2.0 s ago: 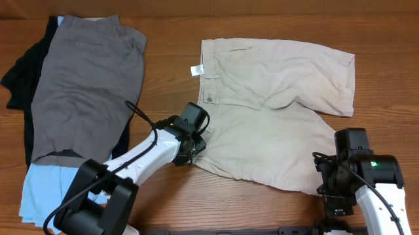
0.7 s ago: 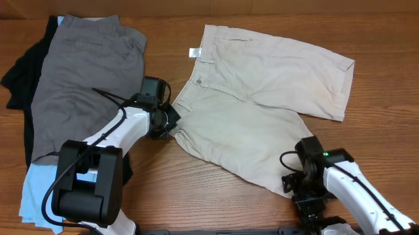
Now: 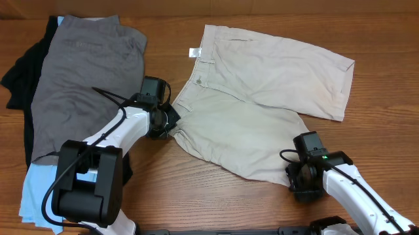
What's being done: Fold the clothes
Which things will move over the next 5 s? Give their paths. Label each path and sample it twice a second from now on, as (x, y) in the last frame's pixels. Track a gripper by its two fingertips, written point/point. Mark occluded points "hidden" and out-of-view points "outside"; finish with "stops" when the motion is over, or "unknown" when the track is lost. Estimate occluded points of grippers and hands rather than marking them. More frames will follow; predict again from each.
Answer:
beige shorts: (262, 104) (250, 97) (239, 105) (232, 108) (233, 103) (228, 93) (226, 90) (224, 89) (223, 88) (223, 88) (228, 89)
robot's left gripper: (170, 125)/(171, 124) (156, 124)/(157, 123) (143, 129)/(144, 129) (141, 137)/(142, 136) (139, 100)/(140, 100) (139, 70)/(140, 69) (121, 69)/(150, 55) (128, 98)/(159, 92) (126, 88)/(156, 83) (133, 87)/(162, 83) (134, 91)/(163, 87)
robot's right gripper: (294, 181)/(298, 193) (309, 159)/(309, 159) (332, 161)/(332, 161) (324, 130)/(324, 130) (294, 84)/(295, 84) (294, 68)/(294, 69) (285, 63)/(311, 78) (267, 80)/(295, 89) (262, 88)/(285, 94) (270, 96)/(272, 96) (290, 102)/(290, 102)

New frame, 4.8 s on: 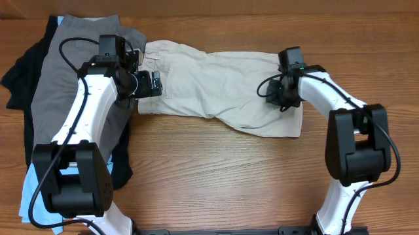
beige shorts: (223, 88) (235, 90) (235, 90) (235, 90) (235, 90) (233, 92) (223, 99) (218, 108) (225, 114) (233, 116) (234, 116)
robot's left gripper: (133, 92)/(162, 87) (141, 87)/(169, 85) (144, 85)/(172, 82) (148, 95)/(172, 89) (154, 94)/(165, 90) (160, 92)/(161, 91) (142, 96)/(143, 96) (128, 86)/(129, 86) (165, 83)/(166, 83) (233, 100)/(234, 100) (230, 95)/(231, 95)
robot's right gripper: (276, 100)/(276, 100) (300, 103)/(300, 103) (306, 104)/(311, 107) (296, 98)/(306, 103) (296, 98)/(306, 103) (295, 98)/(307, 104) (288, 100)/(288, 100) (264, 115)/(264, 115) stops

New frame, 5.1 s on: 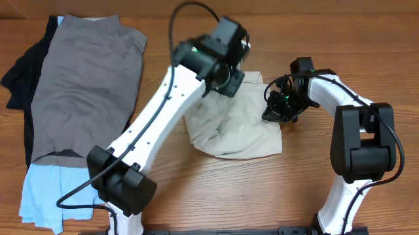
beige shorts: (234, 116) (236, 116) (236, 116) (237, 116) (238, 116) (238, 116) (236, 116) (236, 115) (236, 101) (303, 60) (341, 59)
robot's left gripper: (228, 84)/(229, 84) (233, 82)/(234, 82) (255, 109)/(260, 112) (247, 102)/(271, 115) (251, 101)/(278, 114) (235, 97)/(264, 112) (162, 62)/(197, 66) (160, 62)/(196, 67) (161, 68)/(196, 72) (163, 77)/(196, 82) (164, 75)/(197, 79)
robot's right gripper: (263, 118)/(263, 118) (263, 118)/(263, 118) (261, 116)/(264, 117) (305, 66)/(316, 77) (319, 73)/(333, 85) (318, 79)/(333, 92) (265, 118)/(287, 127) (260, 122)/(273, 123) (267, 107)/(269, 107) (327, 76)/(328, 77) (368, 76)/(369, 77)

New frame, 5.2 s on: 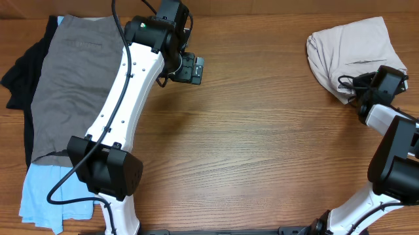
robot's left gripper: (164, 75)/(197, 78) (164, 74)/(198, 77) (169, 75)/(202, 78) (149, 62)/(188, 69) (143, 61)/(183, 68) stops
robot's right gripper: (366, 80)/(366, 82) (363, 61)/(373, 86) (385, 52)/(406, 78) (336, 90)/(364, 101) (338, 102)/(368, 117) (318, 104)/(346, 116) (310, 100)/(345, 99) (293, 129)/(325, 122) (293, 135)/(325, 130) stops

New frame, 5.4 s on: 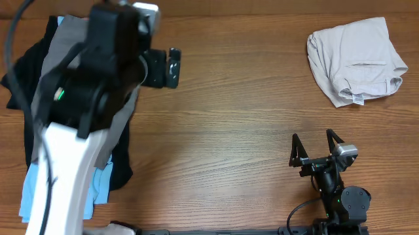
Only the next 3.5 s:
robot's left gripper: (132, 51)/(176, 58) (134, 91)/(173, 98) (124, 128)/(157, 127) (115, 139)/(146, 134) stops

